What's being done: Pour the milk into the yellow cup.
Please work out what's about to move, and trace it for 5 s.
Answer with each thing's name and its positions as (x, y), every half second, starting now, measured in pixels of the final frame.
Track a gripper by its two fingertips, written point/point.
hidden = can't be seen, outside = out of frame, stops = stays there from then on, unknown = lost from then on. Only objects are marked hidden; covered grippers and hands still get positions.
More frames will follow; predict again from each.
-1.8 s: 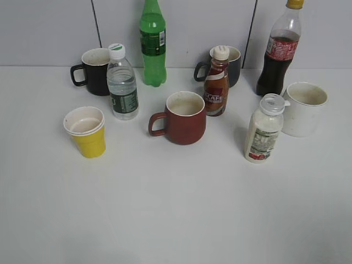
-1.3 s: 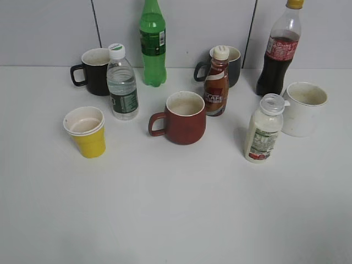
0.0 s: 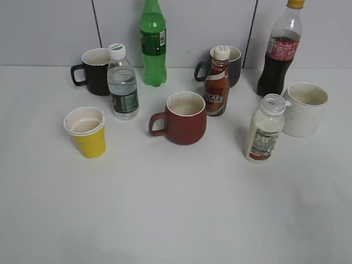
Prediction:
yellow paper cup: (86, 132) (86, 132) (86, 132) (86, 132) (86, 132) (87, 129) (87, 125) (89, 124) (91, 115) (94, 116) (94, 116)
robot's left gripper: outside outside (12, 88)/(35, 90) (33, 140)/(54, 146) (56, 143)/(81, 154) (77, 131)/(99, 143) (85, 121)/(106, 133) (93, 123)/(106, 131) (96, 113)/(108, 122) (102, 115)/(113, 125) (102, 115)/(113, 125)
robot's right gripper: outside outside (283, 85)/(314, 76) (276, 120)/(305, 111) (269, 142)/(297, 133) (266, 152)/(294, 143) (265, 151)/(293, 141) (258, 148)/(288, 139) (252, 140)/(281, 134) (250, 132)/(276, 128) (256, 145)/(282, 141)

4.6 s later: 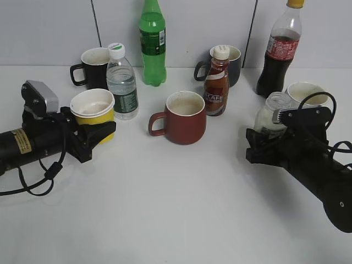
yellow paper cup: (94, 116) (94, 116) (94, 116) (94, 116) (108, 117) (127, 113) (158, 122) (176, 123) (181, 125) (182, 127) (182, 128)
open milk bottle: (269, 127) (271, 127) (273, 126) (274, 125) (266, 109) (243, 89) (224, 79) (217, 79) stops
robot's left gripper: (102, 115)/(113, 125) (102, 115)/(113, 125) (102, 115)/(113, 125) (102, 115)/(113, 125) (114, 118)/(125, 128) (137, 109)/(148, 121) (168, 118)/(177, 132) (185, 124)/(193, 139) (188, 125)/(197, 141) (189, 128)/(197, 145) (190, 130)/(197, 147)
robot's right gripper: (251, 133)/(277, 130) (256, 143)/(282, 140) (253, 130)/(278, 127) (255, 129)/(276, 127) (246, 117)/(267, 110) (228, 97)/(248, 85) (208, 91)/(225, 75) (201, 89)/(214, 67) (204, 90)/(213, 65) (206, 90)/(211, 64) (207, 86)/(211, 61)

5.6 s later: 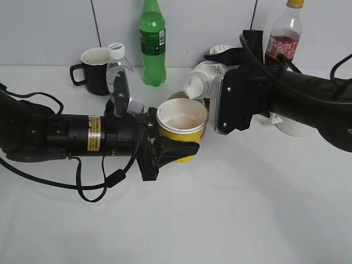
yellow paper cup: (182, 130) (183, 130) (183, 132) (183, 132) (183, 132) (183, 132) (181, 130) (174, 124) (151, 117) (116, 110) (102, 110)
open milk bottle: (217, 81) (217, 80) (217, 80) (217, 80) (216, 79) (216, 79) (216, 78) (216, 75) (229, 79) (253, 88) (262, 97)
robot's left gripper: (190, 130)/(197, 147) (191, 130)/(198, 147) (192, 132)/(198, 149) (192, 132)/(198, 149) (192, 132)/(198, 149) (192, 132)/(198, 149) (192, 132)/(198, 149) (189, 128)/(196, 144) (162, 108)/(170, 122) (115, 108)/(124, 119) (101, 100)/(113, 109)
robot's right gripper: (207, 83)/(209, 57) (208, 81)/(209, 56) (208, 80)/(209, 55) (208, 80)/(209, 54) (208, 79)/(208, 54) (208, 79)/(208, 54) (208, 79)/(208, 54) (204, 78)/(212, 52) (207, 68)/(226, 52) (241, 91)/(261, 83) (239, 115)/(258, 108)

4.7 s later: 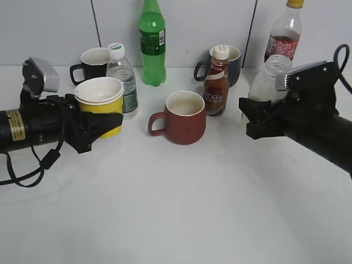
yellow paper cup: (101, 107) (103, 112) (104, 116) (104, 120) (104, 123) (103, 126) stops
open milk bottle: (264, 92) (261, 101) (258, 109) (255, 113) (254, 113) (253, 114) (251, 120) (251, 123) stops
robot's left gripper: (109, 107)/(120, 117) (99, 99)/(111, 108) (109, 111)/(120, 118) (108, 123)/(122, 132) (105, 121)/(122, 132) (101, 129)/(119, 141) (93, 138)/(112, 148) (77, 140)/(98, 150) (48, 138)/(75, 144) outside/(12, 139) outside
robot's right gripper: (243, 102)/(263, 95) (238, 119)/(257, 112) (238, 120)/(257, 113) (238, 120)/(257, 113) (238, 120)/(257, 112) (235, 121)/(253, 114) (233, 124)/(254, 116) (236, 132)/(261, 123) (252, 147)/(279, 138) (297, 139)/(332, 132) outside

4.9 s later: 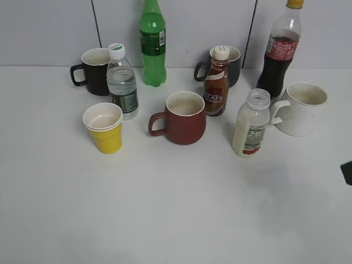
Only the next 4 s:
robot's right gripper: (345, 165)/outside outside outside outside outside outside outside outside outside

